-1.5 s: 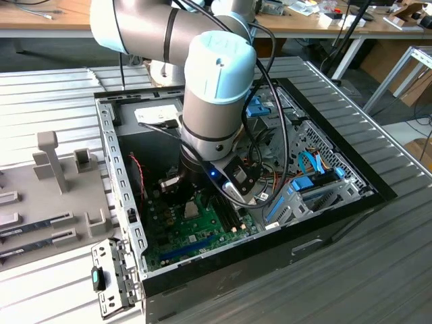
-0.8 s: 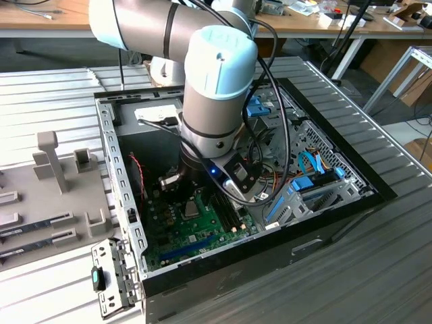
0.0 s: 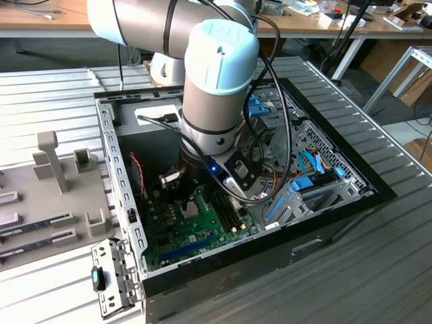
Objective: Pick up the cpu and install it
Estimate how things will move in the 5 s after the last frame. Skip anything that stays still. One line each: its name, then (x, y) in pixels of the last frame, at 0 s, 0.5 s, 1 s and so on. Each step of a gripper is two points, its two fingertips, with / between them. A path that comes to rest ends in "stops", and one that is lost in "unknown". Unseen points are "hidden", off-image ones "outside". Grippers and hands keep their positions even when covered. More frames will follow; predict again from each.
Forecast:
gripper: (205, 200)/(184, 206) (207, 193)/(185, 199) (196, 197)/(196, 197) (196, 196)/(196, 196) (196, 194)/(196, 194) (197, 192)/(197, 192) (197, 191)/(197, 191) (198, 189)/(198, 189) (199, 187)/(199, 187) stops

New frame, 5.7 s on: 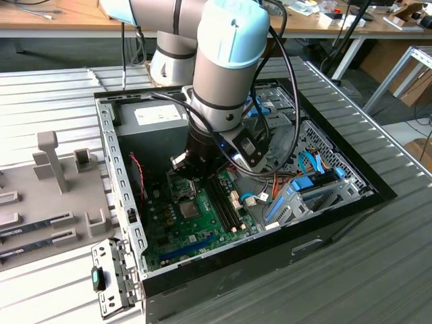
gripper: (201, 184)/(201, 184) (203, 182)/(203, 182) (205, 181)/(204, 181) (206, 180)/(206, 180) (206, 178)/(206, 179) (205, 178)/(205, 178) (204, 175)/(204, 175) (203, 173)/(203, 173) (202, 171)/(202, 171) (201, 168)/(201, 168) (200, 166)/(200, 166)

